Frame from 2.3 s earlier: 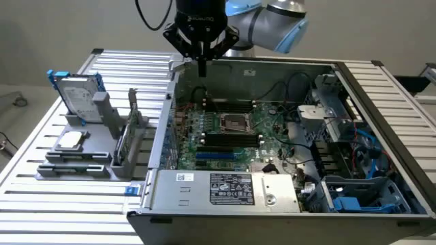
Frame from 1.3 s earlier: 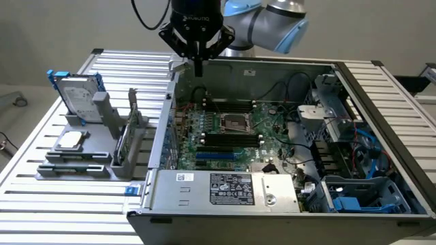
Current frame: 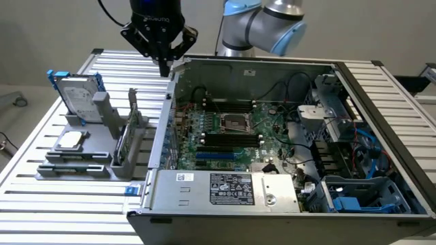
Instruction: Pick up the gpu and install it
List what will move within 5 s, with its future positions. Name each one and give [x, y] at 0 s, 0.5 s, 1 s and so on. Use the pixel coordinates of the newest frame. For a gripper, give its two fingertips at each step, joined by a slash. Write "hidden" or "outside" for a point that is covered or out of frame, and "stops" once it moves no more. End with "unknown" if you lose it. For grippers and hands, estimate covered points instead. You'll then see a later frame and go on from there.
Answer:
gripper: [165, 75]/[165, 75] [154, 77]/[154, 77] [143, 79]/[143, 79] [134, 82]/[134, 82] [131, 84]/[131, 84] [130, 85]/[130, 85] [130, 86]/[130, 86] [126, 88]/[125, 88] [125, 89]/[124, 89] [123, 90]/[123, 90] [121, 91]/[121, 91]

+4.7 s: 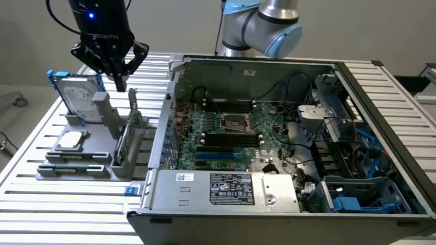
gripper: [123, 90]/[123, 90] [119, 92]/[118, 92] [114, 93]/[113, 93] [113, 94]/[112, 94] [113, 94]/[112, 94] [113, 94]/[112, 94] [118, 94]/[107, 94] [122, 97]/[105, 97] [123, 101]/[107, 101] [124, 104]/[108, 104] [125, 107]/[109, 107]

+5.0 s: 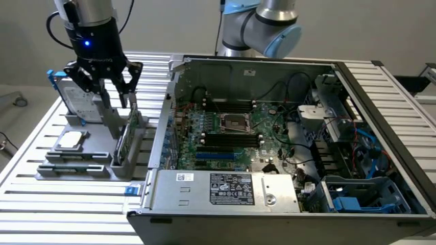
gripper: [125, 107]/[109, 107] [126, 110]/[110, 111] [126, 115]/[111, 115] [127, 119]/[112, 119] [128, 123]/[113, 123] [129, 126]/[114, 126] [131, 129]/[116, 129] [132, 132]/[117, 132] [132, 133]/[118, 133] [130, 133]/[121, 133] [129, 133]/[122, 133]

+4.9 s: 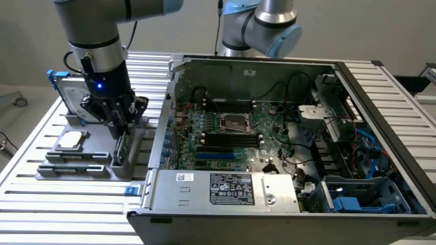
graphics card: [127, 135] [127, 135] [127, 135] [127, 135] [127, 135] [127, 135] [126, 133] [125, 129] [123, 125] [121, 120] [122, 112]
gripper: [129, 133]/[122, 133] [129, 133]/[122, 133] [129, 133]/[122, 133] [129, 133]/[122, 133] [129, 133]/[122, 133] [129, 132]/[122, 132] [129, 131]/[121, 131] [127, 126]/[120, 126] [125, 119]/[117, 119] [122, 112]/[114, 112] [119, 104]/[111, 104]

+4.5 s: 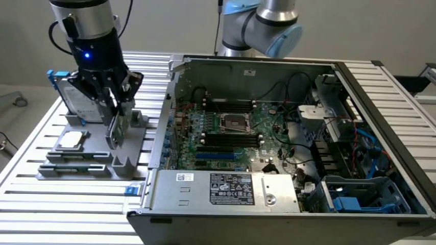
graphics card: [121, 120] [122, 112] [123, 104] [124, 96] [125, 88] [134, 85] [144, 81] [153, 77] [166, 77] [179, 78] [193, 81]
gripper: [122, 112]/[114, 112] [119, 104]/[111, 104] [118, 96]/[109, 96] [119, 87]/[110, 87] [127, 78]/[118, 78] [136, 68]/[126, 68] [146, 62]/[136, 61] [159, 63]/[149, 62] [172, 64]/[162, 64] [186, 66]/[176, 65] [199, 69]/[190, 69]

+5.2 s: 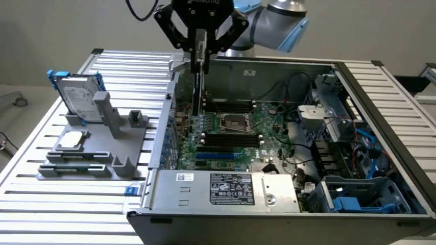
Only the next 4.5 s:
graphics card: [198, 82] [212, 87] [225, 93] [235, 97] [241, 100] [242, 101] stops
gripper: [205, 71]/[195, 70] [218, 75]/[208, 75] [231, 80]/[221, 79] [241, 84]/[232, 84] [246, 88]/[237, 87] stops

